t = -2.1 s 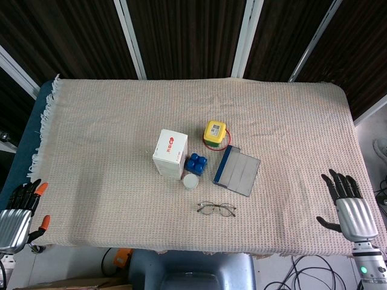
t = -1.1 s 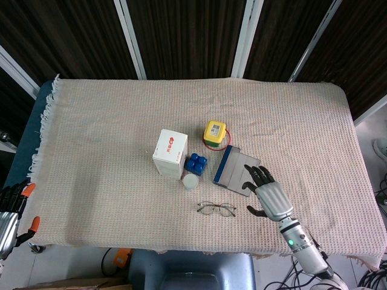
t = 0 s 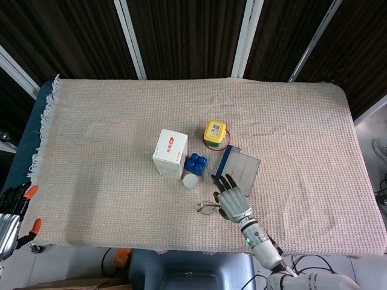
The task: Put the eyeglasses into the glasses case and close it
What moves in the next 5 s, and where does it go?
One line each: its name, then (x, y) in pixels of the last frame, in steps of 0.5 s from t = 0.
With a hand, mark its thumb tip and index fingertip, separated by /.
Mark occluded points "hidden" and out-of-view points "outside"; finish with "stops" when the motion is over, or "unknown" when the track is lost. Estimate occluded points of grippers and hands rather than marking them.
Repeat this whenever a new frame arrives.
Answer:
wire-framed eyeglasses: (216, 209) (216, 208) (217, 209) (219, 208) (228, 199) (239, 183) (240, 173) (236, 171) (232, 171) stops
right robot hand: (219, 209)/(217, 202) (220, 208)/(217, 203) (218, 208)/(216, 204) (219, 207)/(217, 204) (229, 198)/(227, 194) (240, 183)/(237, 179) (241, 172)/(238, 169) (235, 170)/(232, 166) (230, 169)/(225, 163) (233, 166)/(229, 157) (228, 167)/(221, 158)

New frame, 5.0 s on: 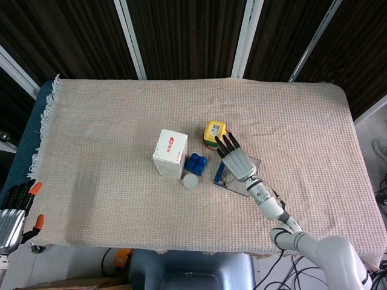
wire-framed eyeglasses: (230, 170) (228, 170) (225, 169) (224, 169) (224, 169) (224, 169) (222, 167) (218, 164) (217, 163) (217, 164) (225, 173)
blue folding glasses case: (236, 171) (236, 171) (234, 171) (233, 171) (233, 171) (233, 171) (230, 170) (225, 167) (221, 165) (221, 166) (230, 175)
right robot hand: (228, 167)/(221, 158) (223, 168)/(215, 159) (221, 168)/(213, 158) (233, 171)/(226, 160) (247, 178)/(239, 168) (248, 180)/(239, 170) (246, 180)/(236, 168) (244, 179)/(234, 166) (236, 174)/(227, 162) (234, 175)/(226, 165) (243, 188)/(235, 178)

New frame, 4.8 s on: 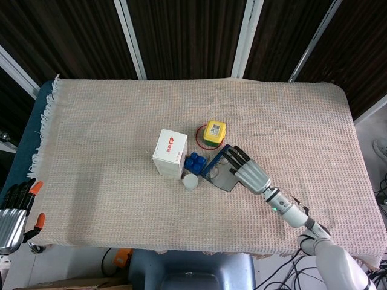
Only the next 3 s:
wire-framed eyeglasses: (219, 166) (234, 183) (231, 182) hidden hidden hidden hidden
blue folding glasses case: (224, 168) (238, 185) (233, 182) (231, 180) stops
right robot hand: (238, 180)/(230, 170) (250, 198)/(242, 189) (238, 192)/(232, 182) (233, 183)/(227, 173) (233, 175)/(222, 156) (270, 192)/(263, 161) (306, 212)/(305, 175)

